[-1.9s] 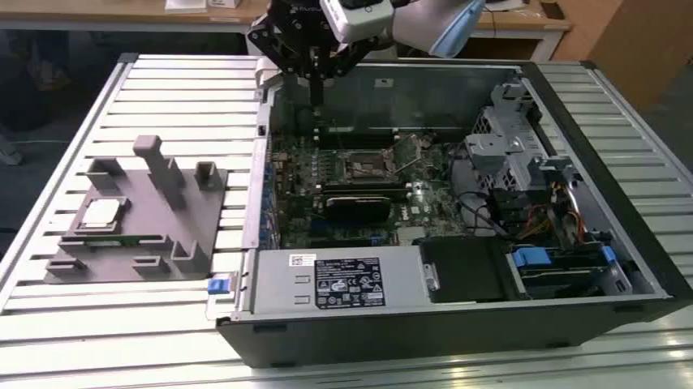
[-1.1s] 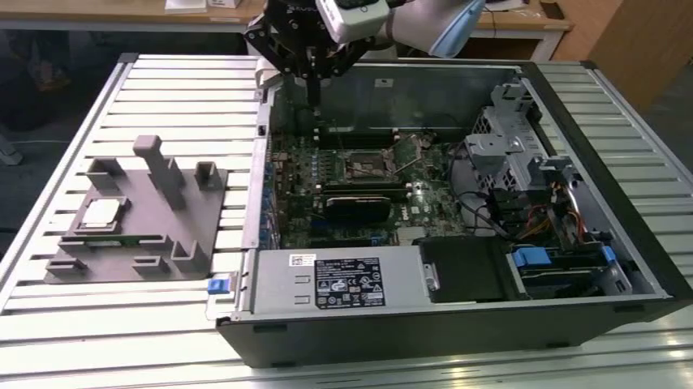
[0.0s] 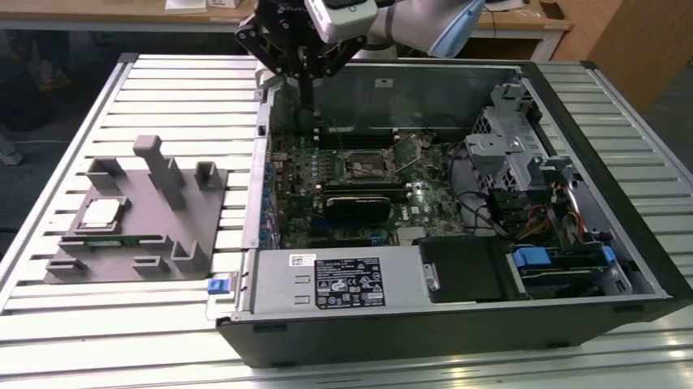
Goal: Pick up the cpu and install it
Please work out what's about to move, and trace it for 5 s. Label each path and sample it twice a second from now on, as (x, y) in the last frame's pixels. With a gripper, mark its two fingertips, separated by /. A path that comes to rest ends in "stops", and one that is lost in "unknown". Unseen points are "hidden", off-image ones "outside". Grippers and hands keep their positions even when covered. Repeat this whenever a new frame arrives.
gripper: (309, 119)/(309, 119) (307, 119)/(306, 119) (305, 119)/(305, 119) (304, 119)/(303, 119) (302, 119)/(302, 119) (301, 119)/(300, 119) (299, 119)/(299, 119) (298, 119)/(297, 119) stops

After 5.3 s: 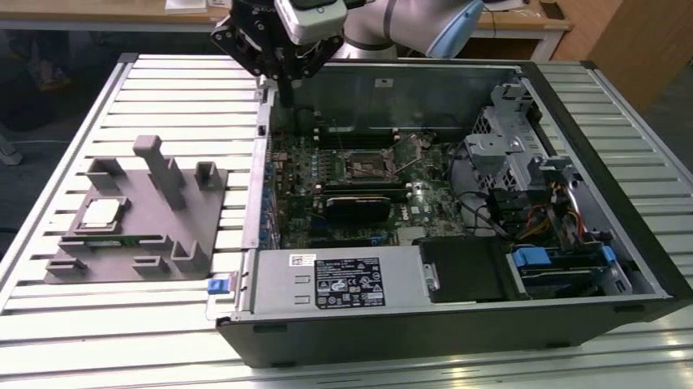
gripper: (291, 120)/(291, 120) (288, 120)/(287, 120) (284, 120)/(284, 120) (281, 120)/(280, 120) (276, 121)/(276, 121) (272, 121)/(272, 121) (268, 121)/(267, 121) (264, 121)/(264, 121) (260, 122)/(259, 122) (255, 122)/(255, 122) (251, 122)/(250, 122)

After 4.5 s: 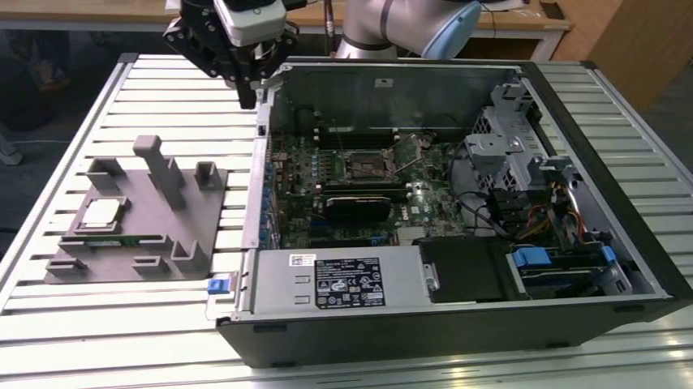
gripper: (255, 122)/(255, 122) (251, 122)/(250, 122) (246, 122)/(245, 122) (240, 123)/(239, 123) (235, 123)/(234, 123) (229, 123)/(229, 123) (224, 123)/(223, 123) (219, 124)/(218, 124) (214, 124)/(213, 124) (197, 125)/(196, 125) (192, 125)/(191, 125)

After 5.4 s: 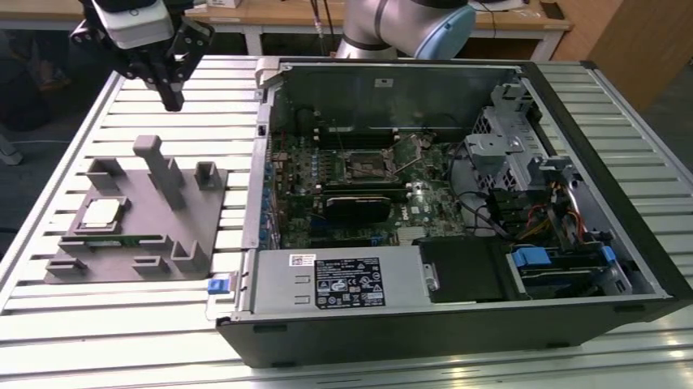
gripper: (186, 125)/(186, 125) (180, 126)/(179, 126) (174, 126)/(173, 126) (168, 126)/(168, 126) (163, 127)/(163, 127) (159, 127)/(158, 127) (155, 127)/(154, 127) (151, 128)/(150, 128) (146, 128)/(146, 128) (142, 128)/(142, 128) (138, 129)/(137, 129)

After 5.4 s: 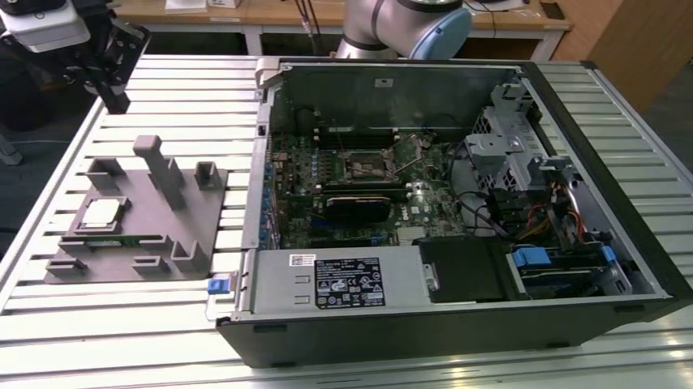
gripper: (134, 129)/(134, 129) (128, 129)/(128, 129) (120, 130)/(120, 130) (113, 130)/(112, 130) (106, 131)/(106, 131) (100, 131)/(99, 131) (93, 132)/(93, 132) (86, 134)/(85, 134) (79, 139)/(78, 139) (69, 140)/(68, 140) (58, 140)/(57, 140)

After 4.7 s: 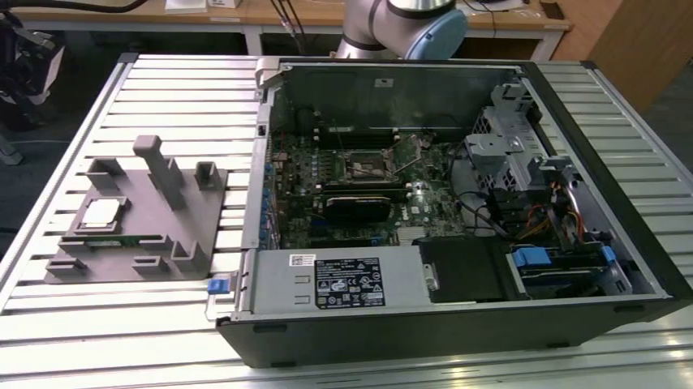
gripper: (64, 140)/(63, 140) (54, 140)/(54, 140) (47, 141)/(47, 141) (41, 142)/(40, 142) (39, 144)/(38, 144) (42, 148)/(41, 148) (46, 154)/(45, 154) (48, 160)/(48, 160) (50, 164)/(50, 164) (53, 169)/(52, 169) (57, 174)/(56, 174)

